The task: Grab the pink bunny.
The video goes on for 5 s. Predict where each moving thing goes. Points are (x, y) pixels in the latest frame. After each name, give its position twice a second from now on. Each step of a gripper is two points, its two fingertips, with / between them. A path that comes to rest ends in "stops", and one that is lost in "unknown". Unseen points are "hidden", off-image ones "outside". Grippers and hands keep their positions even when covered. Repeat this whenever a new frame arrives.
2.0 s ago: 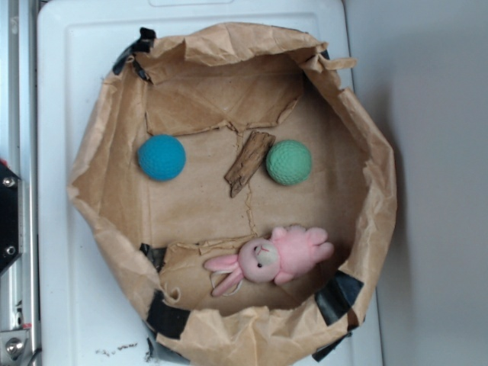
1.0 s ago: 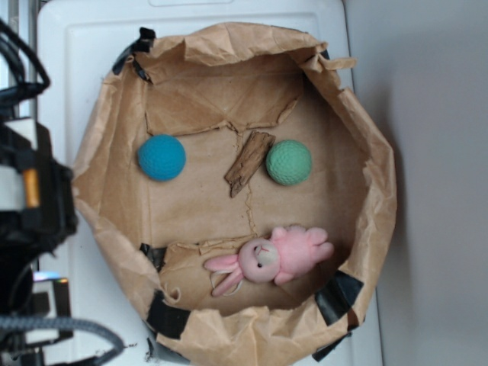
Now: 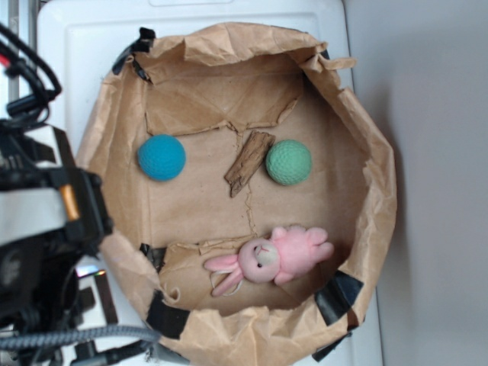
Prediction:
black robot gripper: (72, 153)/(93, 263) (73, 153)/(94, 263) (73, 153)/(94, 263) (73, 153)/(94, 263) (73, 153)/(94, 263) (94, 151)/(113, 262) (196, 143)/(208, 254) (281, 137)/(286, 248) (258, 137)/(264, 243) (225, 137)/(233, 238) (200, 149)/(211, 246)

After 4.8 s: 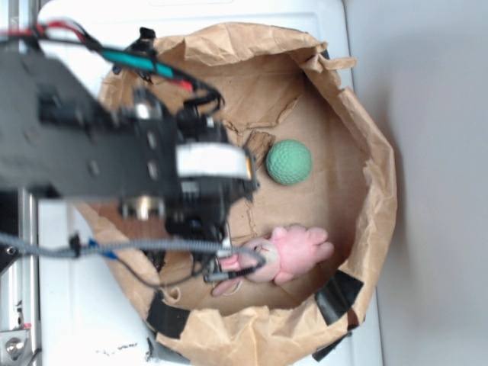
black robot gripper: (206, 137)/(215, 235) (191, 166)/(206, 263) (187, 189)/(207, 284) (186, 198)/(209, 291) (247, 197)/(258, 285) (282, 198)/(292, 278) (275, 187)/(285, 270) (268, 176)/(279, 262) (264, 166)/(274, 257) (245, 175)/(258, 267) (254, 200)/(266, 285)

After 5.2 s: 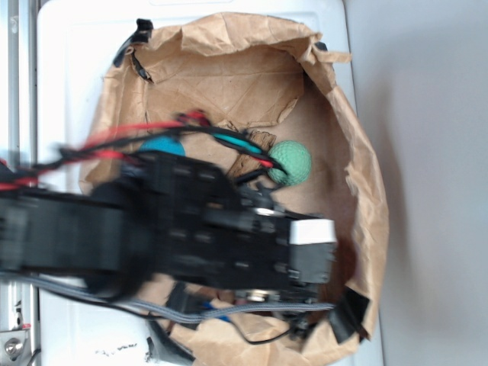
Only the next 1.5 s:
pink plush bunny: (278, 262) (283, 253) (279, 230) (223, 181)
black robot gripper: (281, 210)/(288, 291) (301, 219)/(309, 268) (302, 198)/(316, 242) (247, 143)/(267, 195)

